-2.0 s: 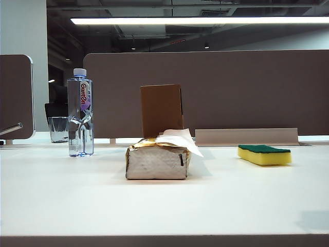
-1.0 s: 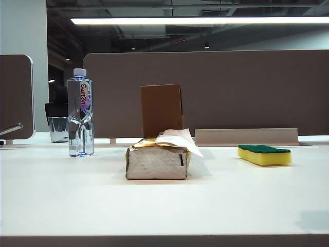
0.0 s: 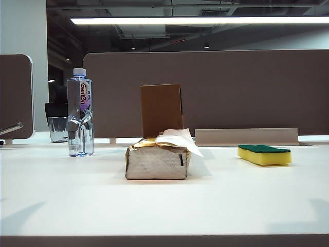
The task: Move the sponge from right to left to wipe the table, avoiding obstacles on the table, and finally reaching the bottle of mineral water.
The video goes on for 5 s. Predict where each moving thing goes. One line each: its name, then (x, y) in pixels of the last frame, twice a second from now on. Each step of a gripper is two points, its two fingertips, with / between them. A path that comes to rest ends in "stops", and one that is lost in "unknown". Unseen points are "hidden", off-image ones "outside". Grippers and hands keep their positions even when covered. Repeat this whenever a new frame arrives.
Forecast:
yellow and green sponge: (264, 155) (264, 155) (264, 155) (264, 155) (264, 155) (264, 155) (264, 155) (264, 155) (264, 153) (267, 153) (278, 155)
robot's right gripper: outside outside outside (311, 0)/outside (277, 73)/(312, 88) (265, 116)/(297, 130) (259, 134)/(290, 147) (255, 149)/(280, 160) (267, 160)/(268, 160) (270, 161)/(271, 162) (280, 162)/(281, 163)

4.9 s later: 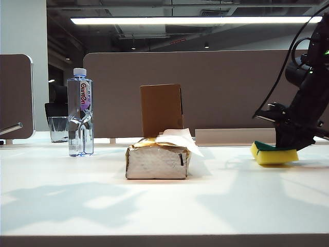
yellow and green sponge: (274, 154) (291, 159) (312, 166) (326, 175) (328, 180) (320, 182) (257, 185) (187, 187) (160, 187) (140, 190) (159, 192)
robot's right gripper: (276, 161)/(277, 162) (289, 168)/(291, 168) (316, 177)/(318, 178) outside outside (326, 191)/(328, 192) (260, 196)/(262, 196) (190, 199)/(192, 200) (159, 199)/(161, 199) (144, 189)/(165, 198) (163, 181)/(191, 192)

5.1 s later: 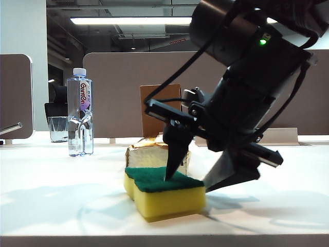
robot's left gripper: outside outside outside outside outside outside outside (5, 3)/outside outside outside outside
robot's right gripper: (165, 180)/(195, 191) (160, 156)/(198, 173) (184, 118)/(218, 134) (218, 80)/(248, 90) (276, 68)/(306, 74) outside outside outside outside outside outside

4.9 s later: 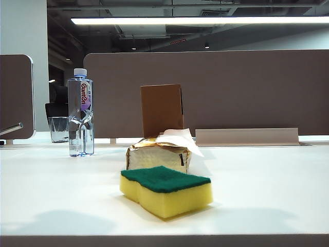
yellow and green sponge: (166, 191) (166, 191) (166, 191) (166, 191) (166, 191) (160, 192) (158, 192) (162, 193) (173, 197) (172, 196) (167, 195)
robot's left gripper: outside outside (32, 97)/(59, 24) (98, 165)/(135, 119) (123, 187)/(160, 145) (138, 194)/(175, 155) (144, 193)/(181, 155) (150, 194)/(186, 161) (161, 201)/(174, 190) (166, 198)/(168, 196) (164, 199)/(166, 197)

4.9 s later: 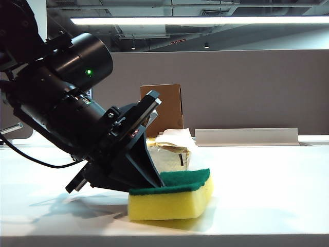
yellow and green sponge: (171, 196) (154, 192) (126, 189) (94, 188) (55, 188) (22, 185) (4, 183) (0, 183) (0, 179) (8, 173) (34, 165)
robot's left gripper: (164, 199)/(166, 197) (152, 203)/(154, 202) (111, 201)/(113, 200) (95, 201)/(97, 200) (47, 202)/(49, 201) (14, 202)/(16, 201) outside outside outside outside (29, 174)/(31, 173)

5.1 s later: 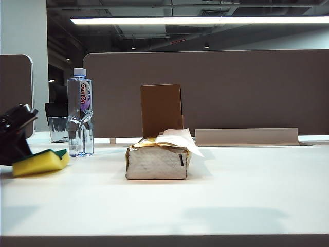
yellow and green sponge: (41, 163) (51, 159) (56, 158) (59, 155) (60, 145) (61, 136) (58, 131) (59, 147) (63, 156) stops
robot's left gripper: (33, 173)/(35, 172) (47, 167)/(49, 166) (48, 166)/(53, 163) (47, 166)/(58, 158) (41, 165)/(62, 150) (38, 162)/(63, 146) (40, 135)/(64, 120) (46, 130)/(60, 120) (42, 132)/(65, 117) (44, 83)/(59, 73) outside

